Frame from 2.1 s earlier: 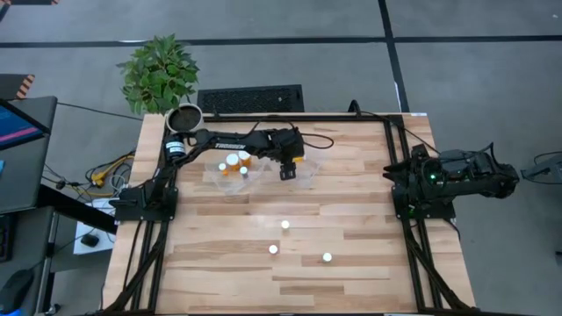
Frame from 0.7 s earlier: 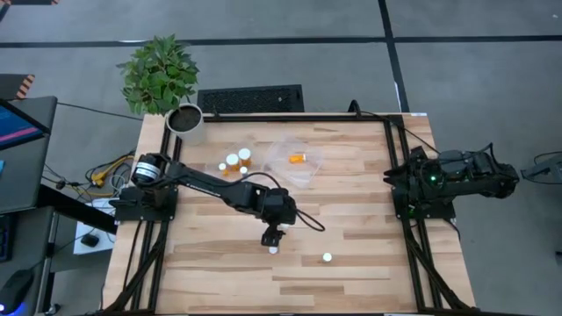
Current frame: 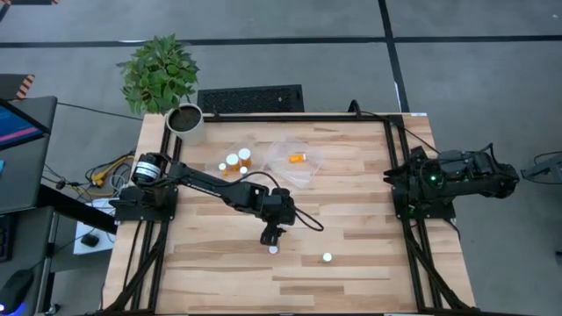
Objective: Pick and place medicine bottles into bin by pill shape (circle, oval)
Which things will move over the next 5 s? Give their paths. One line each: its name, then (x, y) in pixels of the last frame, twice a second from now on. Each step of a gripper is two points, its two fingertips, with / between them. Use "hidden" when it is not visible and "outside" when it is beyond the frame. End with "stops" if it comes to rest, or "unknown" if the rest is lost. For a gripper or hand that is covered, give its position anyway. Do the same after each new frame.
robot's left gripper: (288, 218)/(286, 230) (288, 219)/(286, 229) (288, 222)/(286, 232) (288, 222)/(287, 226) (290, 190)/(292, 195) (285, 154)/(287, 159) (282, 147)/(284, 152) (283, 148)/(286, 153) (282, 146)/(286, 153) (287, 138)/(292, 149) (294, 166)/(297, 178)

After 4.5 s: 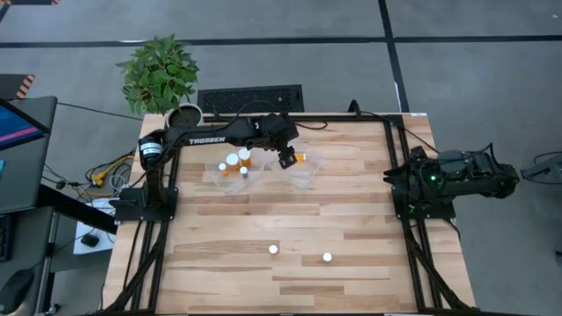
pink bottle with white cap: (273, 250) (273, 250) (273, 250) hidden hidden hidden hidden hidden hidden hidden (302, 192)
robot's left gripper: (287, 138)/(292, 149) (294, 166)/(297, 178) (288, 213)/(290, 227) (282, 241)/(283, 260) (276, 246)/(276, 264) (275, 240)/(275, 257) (262, 228)/(270, 240) (263, 236)/(274, 246) (265, 240)/(271, 245) (272, 235)/(274, 237) (311, 186)/(314, 189)
robot's right gripper: (383, 179)/(384, 174) (383, 180)/(384, 174) (383, 180)/(385, 175) (383, 180)/(385, 175) (383, 180)/(385, 175) (383, 180)/(385, 175) (383, 180)/(385, 175) (383, 181)/(385, 175) (383, 181)/(385, 175) (382, 179)/(383, 174) (366, 175)/(365, 168)

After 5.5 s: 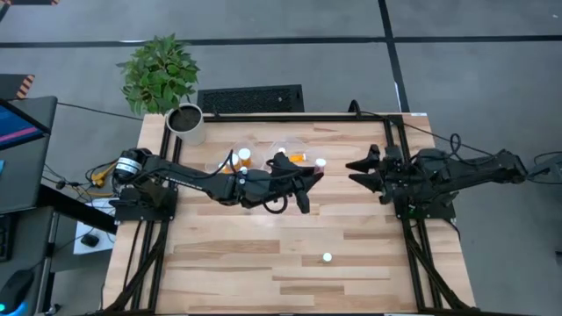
pink bottle with white cap: (319, 168) (321, 171) (321, 172) (322, 173) (323, 175) (324, 177) (324, 177) (324, 177) (323, 174) (323, 174) (323, 184)
robot's left gripper: (320, 168)/(322, 171) (323, 171)/(325, 175) (323, 173)/(325, 176) (323, 173)/(325, 177) (323, 173)/(325, 176) (320, 177)/(326, 189) (321, 181)/(325, 189) (322, 182)/(324, 186) (322, 179)/(324, 183) (322, 178)/(324, 182) (320, 183)/(323, 189)
robot's right gripper: (349, 175)/(346, 165) (334, 174)/(331, 160) (321, 182)/(316, 167) (320, 179)/(317, 170) (319, 178)/(317, 172) stops

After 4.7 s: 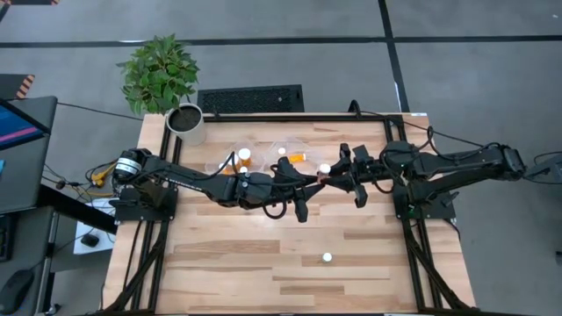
pink bottle with white cap: (323, 174) (324, 189) (324, 204) (322, 211) (318, 213) (314, 215) stops
robot's left gripper: (322, 178)/(324, 182) (315, 194)/(319, 202) (312, 199)/(317, 210) (314, 207)/(317, 219) (311, 205)/(315, 217) (308, 208)/(311, 219) (308, 208)/(311, 218) (307, 208)/(310, 219) (309, 210)/(312, 221) (312, 212)/(315, 222) (313, 213)/(315, 222)
robot's right gripper: (321, 180)/(319, 174) (321, 185)/(320, 179) (327, 212)/(326, 206) (320, 220)/(319, 215) (318, 222)/(317, 217) (315, 222)/(313, 217) stops

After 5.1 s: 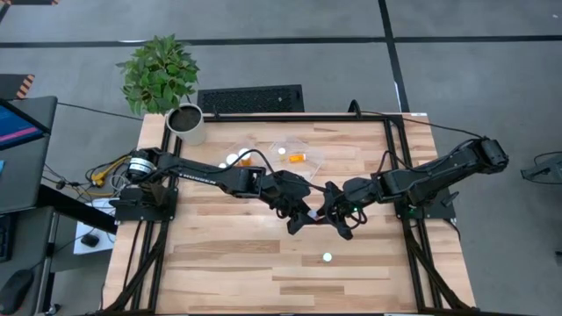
robot's left gripper: (313, 214)/(315, 222) (314, 213)/(316, 221) (314, 217)/(315, 222) (313, 216)/(315, 223) (313, 214)/(315, 220) (314, 214)/(315, 218) (314, 211)/(316, 216) (309, 197)/(312, 201) (296, 154)/(299, 159) (297, 161)/(300, 165) (300, 163)/(303, 167)
robot's right gripper: (314, 224)/(313, 219) (315, 225)/(314, 220) (315, 226)/(314, 221) (315, 226)/(314, 221) (315, 226)/(314, 221) (315, 226)/(314, 221) (316, 229)/(314, 218) (339, 224)/(337, 213) (347, 219)/(347, 208) stops

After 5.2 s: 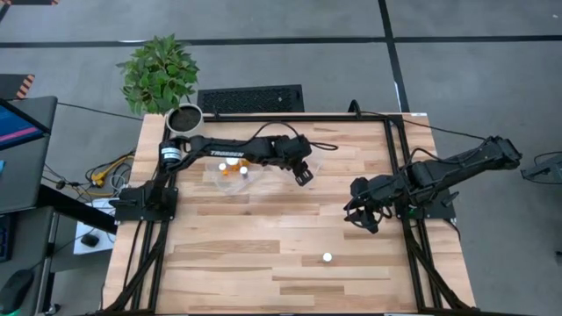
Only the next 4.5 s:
robot's left gripper: (302, 160)/(305, 164) (300, 164)/(303, 168) (300, 163)/(303, 170) (300, 161)/(305, 170) (301, 155)/(306, 165) (310, 175)/(313, 186) (325, 219)/(326, 233) (333, 251)/(332, 265) (339, 257)/(339, 277) (330, 250)/(331, 269)
robot's right gripper: (345, 220)/(345, 210) (345, 220)/(345, 210) (345, 220)/(345, 211) (345, 220)/(345, 211) (345, 221)/(345, 211) (354, 233)/(354, 223) (366, 249)/(365, 238) (364, 250)/(364, 240) (375, 265)/(374, 253) (377, 267)/(376, 255)

